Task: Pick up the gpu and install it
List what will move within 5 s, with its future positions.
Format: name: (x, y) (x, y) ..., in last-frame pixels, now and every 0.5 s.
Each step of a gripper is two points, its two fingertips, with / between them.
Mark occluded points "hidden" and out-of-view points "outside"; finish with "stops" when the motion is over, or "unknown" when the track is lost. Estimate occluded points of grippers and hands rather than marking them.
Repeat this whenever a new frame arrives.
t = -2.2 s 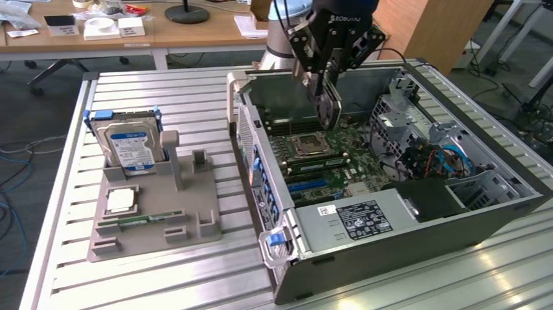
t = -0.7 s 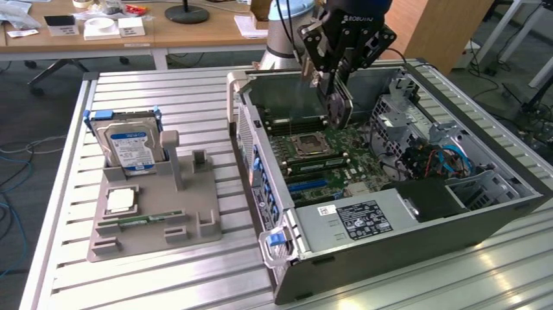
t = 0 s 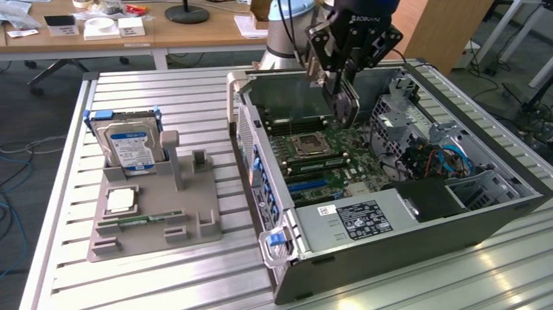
graphics card: (338, 92) (346, 91) (356, 89) (362, 87) (367, 86) (367, 86) (370, 85) (374, 84) (380, 84) (385, 83) (388, 83)
gripper: (342, 90)/(332, 90) (351, 89)/(341, 90) (359, 88)/(349, 89) (368, 87)/(359, 88) (374, 87)/(365, 87) (375, 87)/(365, 87) (376, 87)/(366, 87) (382, 86)/(372, 87) (388, 86)/(379, 86) (393, 85)/(384, 86) (396, 85)/(387, 85)

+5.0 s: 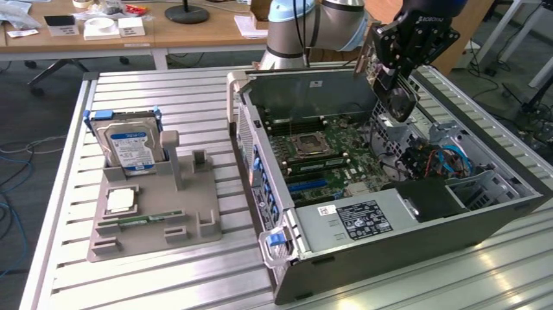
graphics card: (388, 83) (388, 83) (388, 83) (389, 82) (391, 82) (392, 82) (395, 81) (398, 81) (403, 81) (407, 80) (411, 80)
gripper: (396, 85)/(387, 85) (396, 85)/(387, 85) (397, 85)/(388, 85) (399, 84)/(390, 85) (399, 84)/(390, 85) (400, 84)/(391, 85) (403, 84)/(395, 85) (408, 84)/(399, 84) (412, 83)/(404, 84) (417, 83)/(409, 84) (421, 83)/(412, 83)

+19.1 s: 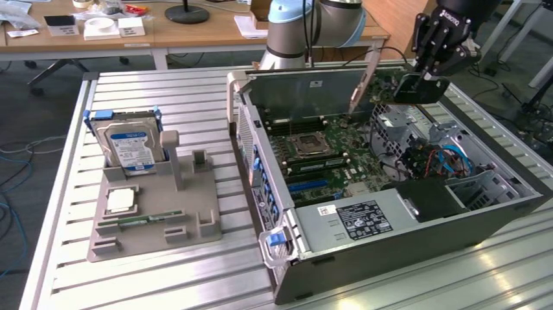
graphics card: (400, 86) (399, 86) (398, 87) (398, 87) (397, 87) (394, 89) (389, 92) (386, 95) (384, 97) stops
gripper: (413, 83)/(418, 88) (414, 83)/(419, 89) (413, 83)/(417, 89) (410, 83)/(414, 90) (409, 84)/(414, 90) (406, 84)/(411, 90) (401, 85)/(406, 92) (399, 89)/(403, 95) (396, 93)/(400, 99) stops

